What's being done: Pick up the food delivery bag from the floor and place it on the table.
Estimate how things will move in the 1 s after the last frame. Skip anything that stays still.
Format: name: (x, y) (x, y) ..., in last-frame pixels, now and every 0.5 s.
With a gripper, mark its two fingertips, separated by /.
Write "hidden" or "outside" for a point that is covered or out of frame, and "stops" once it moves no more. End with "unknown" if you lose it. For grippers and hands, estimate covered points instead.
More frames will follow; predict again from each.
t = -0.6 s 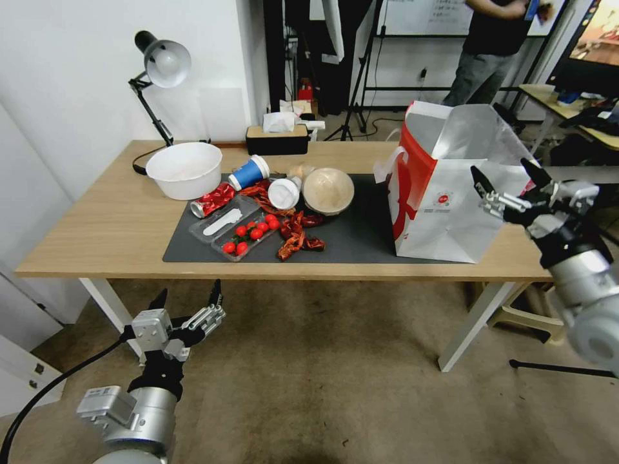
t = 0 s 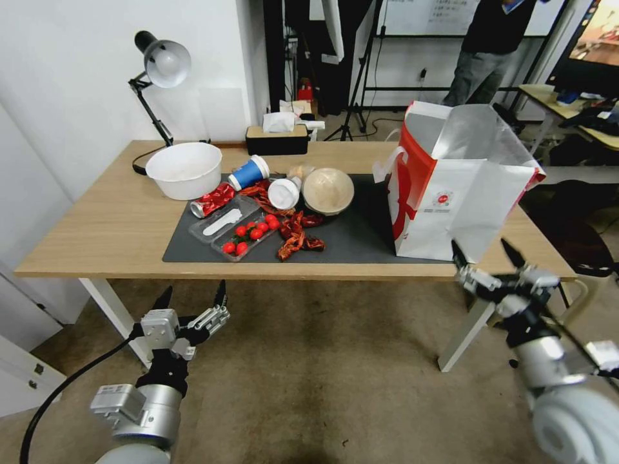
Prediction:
robot's left gripper: (175, 287)/(225, 281) (181, 292)/(230, 287) (184, 298)/(232, 294)
robot's right gripper: (502, 240)/(455, 242) (476, 279)/(432, 278) (468, 284)/(425, 283)

